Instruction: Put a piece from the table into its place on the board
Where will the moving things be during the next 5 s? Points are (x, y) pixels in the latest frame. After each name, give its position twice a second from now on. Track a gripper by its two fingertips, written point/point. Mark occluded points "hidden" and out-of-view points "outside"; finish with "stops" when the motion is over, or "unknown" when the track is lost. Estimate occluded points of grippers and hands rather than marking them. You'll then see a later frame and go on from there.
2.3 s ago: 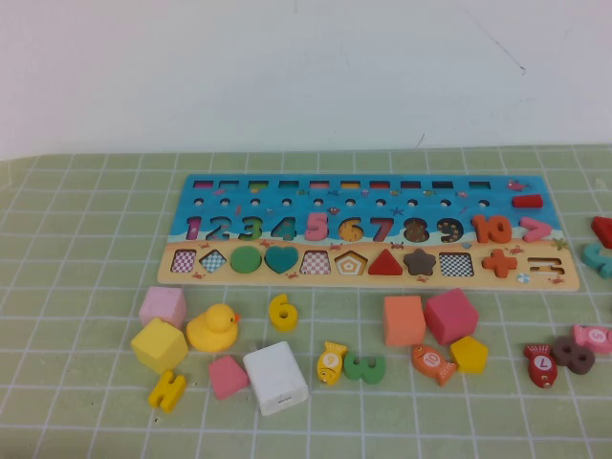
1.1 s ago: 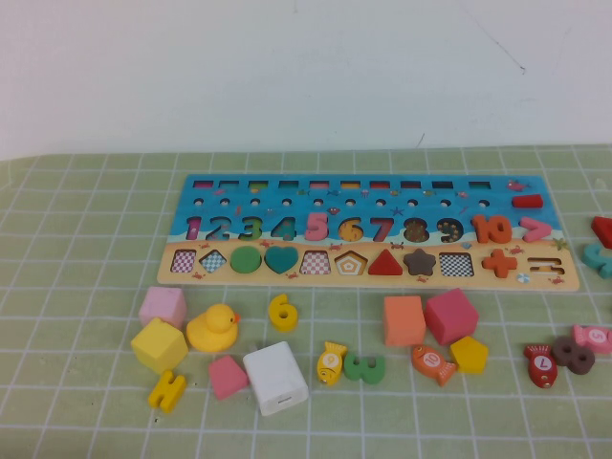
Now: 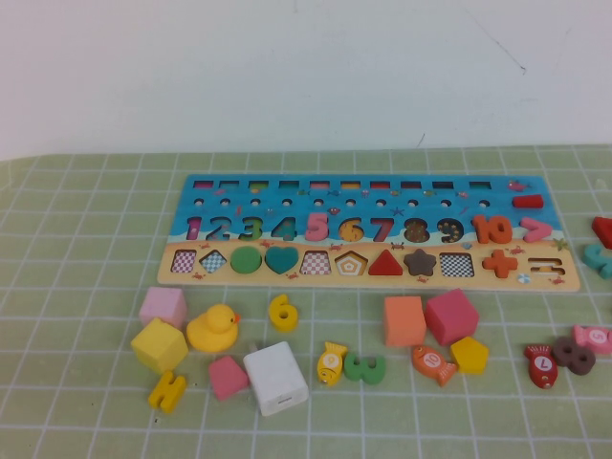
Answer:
black robot gripper: outside outside outside outside (190, 298)/(214, 305) (259, 290)/(302, 302) (257, 308)/(308, 325) (261, 313)/(302, 329) (265, 316)/(298, 331) (297, 264)/(327, 276) (339, 200)/(364, 209)

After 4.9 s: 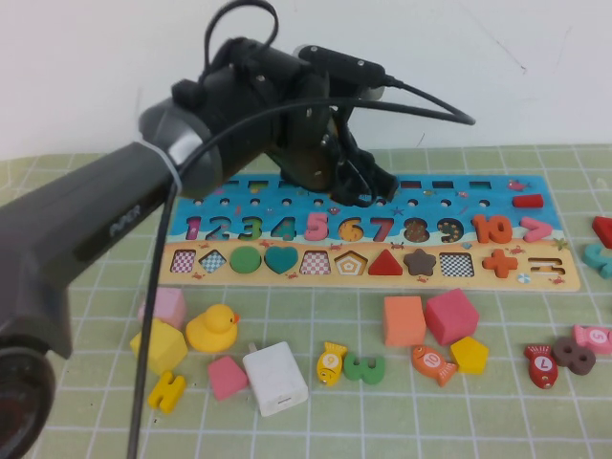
black robot gripper: (338, 197)/(364, 205) (339, 213)/(363, 222) (337, 226)/(363, 235) (335, 230)/(362, 241) (332, 228)/(367, 239) (330, 207)/(369, 217) (332, 194)/(365, 203) (337, 193)/(360, 202) (340, 213)/(351, 218) (340, 225)/(349, 229) outside

